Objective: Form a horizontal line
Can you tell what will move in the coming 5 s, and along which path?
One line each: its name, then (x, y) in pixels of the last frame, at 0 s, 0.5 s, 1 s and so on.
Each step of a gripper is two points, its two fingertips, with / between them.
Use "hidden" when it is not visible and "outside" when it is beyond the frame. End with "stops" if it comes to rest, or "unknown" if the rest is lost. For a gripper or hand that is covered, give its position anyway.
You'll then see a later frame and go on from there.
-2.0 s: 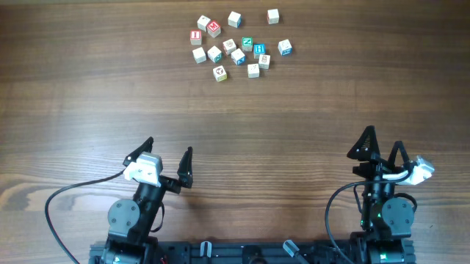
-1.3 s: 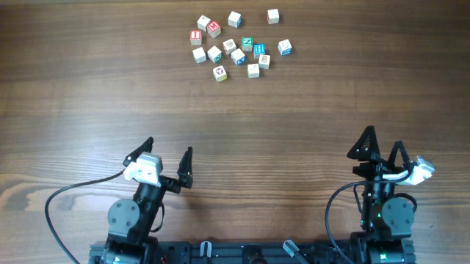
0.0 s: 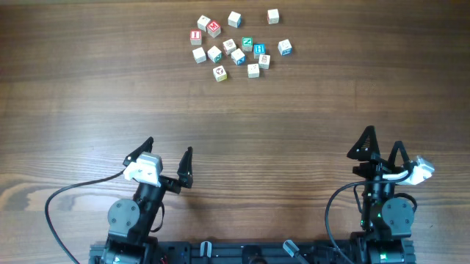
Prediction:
robot's left gripper: (152, 139)/(189, 148) (152, 139)/(189, 148) (159, 141)/(194, 151) (155, 141)/(192, 152) (157, 131)/(194, 138) (174, 130)/(208, 136) (179, 114)/(213, 116) (183, 74)/(217, 75) (184, 42)/(218, 40) (196, 40)/(224, 39) (178, 52)/(204, 44)

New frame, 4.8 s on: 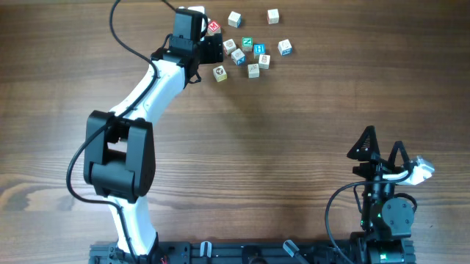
robot's left gripper: (190, 45)/(218, 44) (174, 57)/(196, 45) (183, 54)/(205, 42) (190, 58)/(205, 51) (191, 59)/(200, 56) (189, 61)/(199, 58) (225, 93)/(235, 93) (221, 104)/(232, 103) (226, 105)/(237, 104) (226, 104)/(237, 103) (222, 102)/(238, 102)

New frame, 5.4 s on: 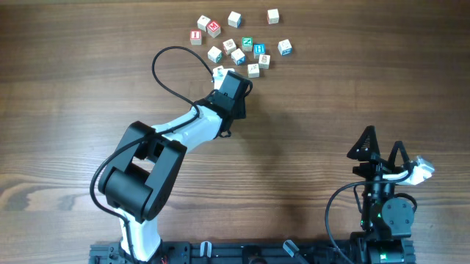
robot's left gripper: (221, 103)/(238, 102) (220, 103)/(238, 102) (219, 82)/(245, 80) (211, 90)/(236, 88) (217, 99)/(238, 98) (222, 100)/(234, 100) (225, 100)/(235, 99) (228, 101)/(238, 101) (224, 100)/(240, 99) (220, 89)/(249, 88) (182, 29)/(214, 22)

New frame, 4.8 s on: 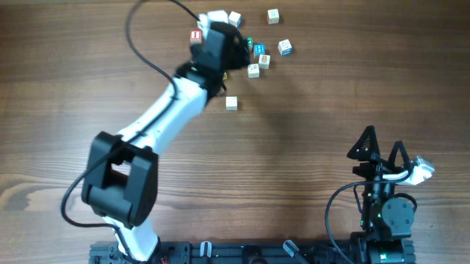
robot's left gripper: (205, 44)/(239, 41) (190, 30)/(222, 27) (206, 40)/(234, 46) (197, 44)/(224, 50) (203, 49)/(225, 56) (207, 47)/(222, 53) (209, 49)/(222, 53) (209, 50)/(221, 54) (202, 20)/(219, 26) (202, 44)/(225, 53) (208, 48)/(221, 54)

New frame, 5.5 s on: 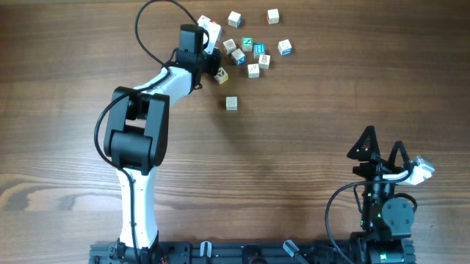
white block with teal side: (213, 55) hidden hidden hidden hidden hidden hidden (251, 100) stops
robot's left gripper: (211, 51)/(217, 53) (208, 38)/(216, 41) (232, 58)/(241, 61) (248, 87)/(257, 86) (244, 99)/(252, 97) (244, 100)/(257, 98) (246, 98)/(258, 97) (233, 80)/(262, 78) (182, 95)/(218, 84) (178, 111)/(209, 97) (186, 114)/(203, 105)
robot's right gripper: (370, 127)/(398, 141) (370, 127)/(397, 141) (370, 127)/(398, 141) (370, 127)/(398, 141) (370, 127)/(398, 141) (370, 127)/(398, 141) (370, 127)/(398, 141) (370, 127)/(398, 141) (368, 127)/(394, 140) (331, 136)/(352, 135) (319, 108)/(347, 115)

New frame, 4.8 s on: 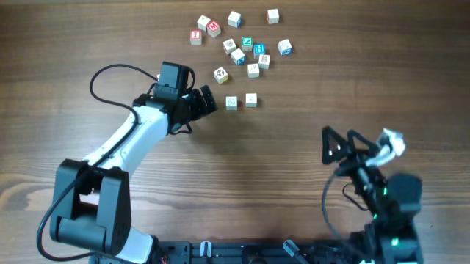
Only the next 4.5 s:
blue-topped letter block: (259, 51) (259, 51) (259, 51) (259, 51) (259, 51) hidden hidden hidden hidden (278, 59)
robot's left gripper: (185, 117)/(214, 103) (188, 103)/(195, 99) (186, 97)/(198, 91) (189, 105)/(209, 91) (186, 106)/(212, 88) stops
robot's right gripper: (326, 129)/(349, 132) (307, 76)/(337, 82) (276, 55)/(306, 56) (259, 39)/(277, 37) (251, 38)/(272, 34) (245, 48)/(264, 43) (252, 52)/(268, 47) (255, 52)/(265, 49) (256, 45)/(264, 42) (266, 51)/(275, 49)

